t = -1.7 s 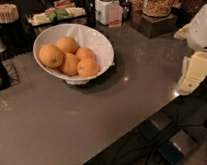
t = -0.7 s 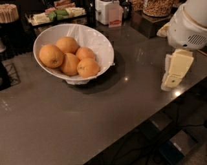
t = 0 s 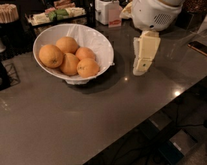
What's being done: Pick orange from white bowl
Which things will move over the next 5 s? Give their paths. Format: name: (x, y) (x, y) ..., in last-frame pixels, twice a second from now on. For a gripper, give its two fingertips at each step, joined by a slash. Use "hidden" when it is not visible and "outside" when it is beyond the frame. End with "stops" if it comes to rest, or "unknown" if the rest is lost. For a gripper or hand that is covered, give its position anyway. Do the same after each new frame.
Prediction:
robot gripper: (138, 73)/(121, 16) (128, 73)/(112, 18) (111, 71)/(93, 19) (105, 70)/(87, 20) (96, 68)/(78, 18) (84, 65)/(68, 14) (72, 62)/(58, 10) (71, 63)/(56, 13) (69, 66)/(55, 19) (67, 68)/(54, 20) (66, 69)/(52, 23)

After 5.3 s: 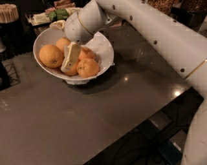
robot gripper: (64, 70)/(51, 26) (62, 69)/(50, 30) (60, 68)/(49, 33) (60, 67)/(48, 35) (59, 69)/(47, 38) (58, 71)/(46, 43) (58, 72)/(46, 44) (56, 69)/(48, 46) (56, 69)/(48, 46) (56, 69)/(49, 46) (58, 70)/(50, 45)

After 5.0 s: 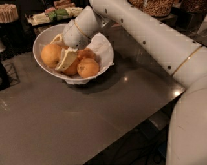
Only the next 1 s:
large orange: (53, 56) (67, 55) (81, 54)
robot gripper: (58, 70)/(50, 45) (72, 70)/(64, 43) (86, 71)/(77, 41)

